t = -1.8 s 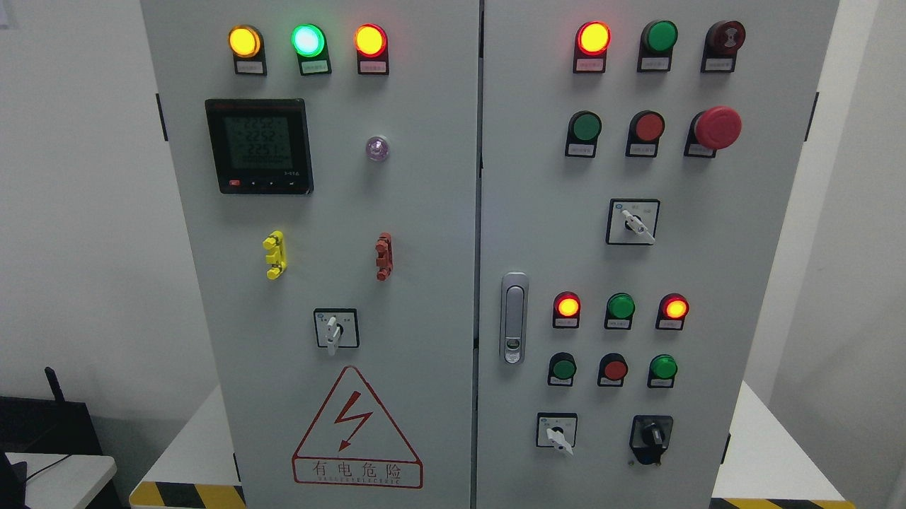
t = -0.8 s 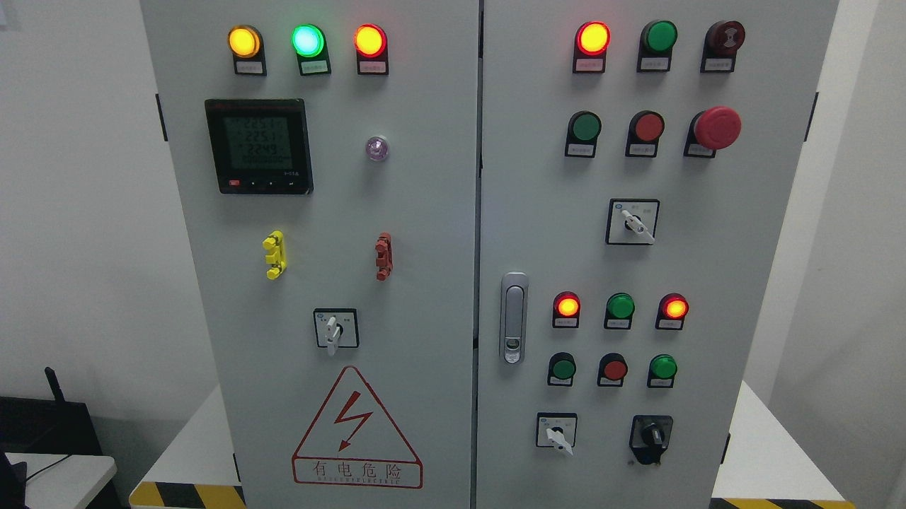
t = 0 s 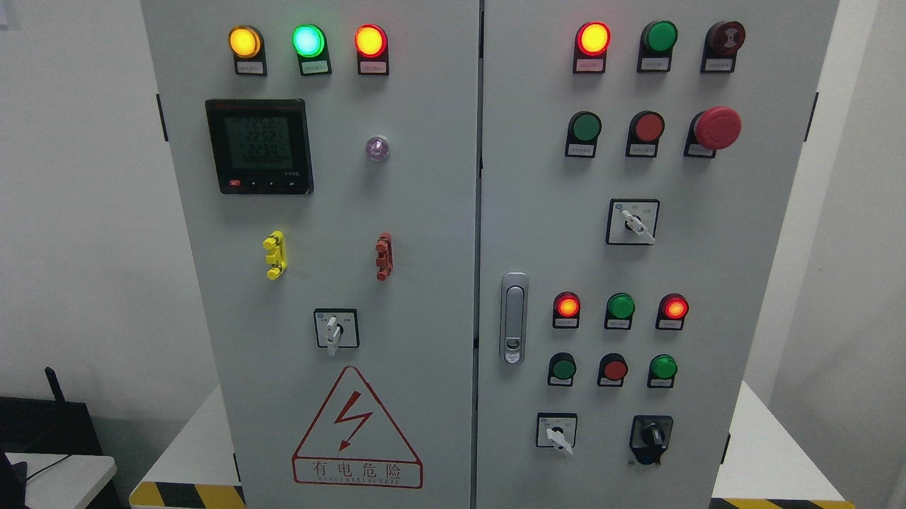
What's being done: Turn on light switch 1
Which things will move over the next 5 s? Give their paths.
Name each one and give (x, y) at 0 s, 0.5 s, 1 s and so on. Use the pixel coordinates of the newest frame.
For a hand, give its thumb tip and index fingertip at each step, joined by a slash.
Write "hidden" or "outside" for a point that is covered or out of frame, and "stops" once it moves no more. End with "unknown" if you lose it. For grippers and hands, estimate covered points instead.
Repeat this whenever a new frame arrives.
robot's left hand: outside outside outside outside outside outside outside outside outside (354, 477) (366, 456)

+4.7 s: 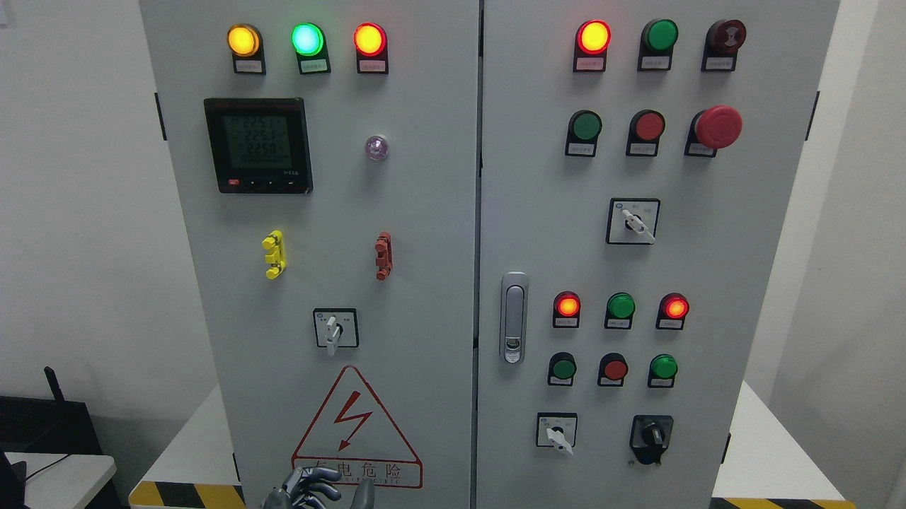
robot hand: (367, 479)/(340, 475) (375, 461)/(353, 460) (369, 438)/(348, 440) (366, 413)/(349, 415) (361, 390)/(341, 392) (349, 373)/(327, 375) (343, 359)/(320, 362) (343, 352)/(321, 355) (343, 351)/(323, 353) (345, 347)/(326, 349) (344, 341)/(327, 348)

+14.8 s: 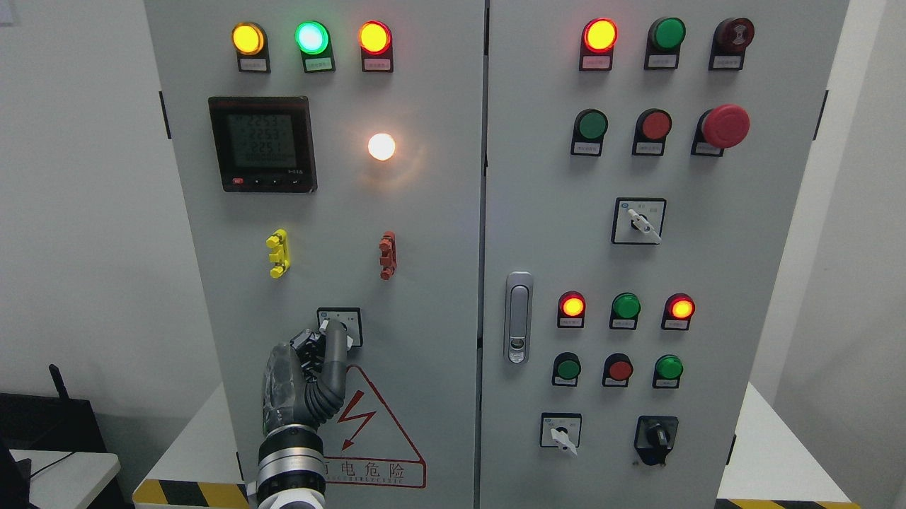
robot hand: (335, 321)/(326, 336) (330, 322)/(323, 336) (332, 323)/(322, 338) (333, 325)/(321, 341) (326, 333)/(313, 355) outside outside outside outside outside outside

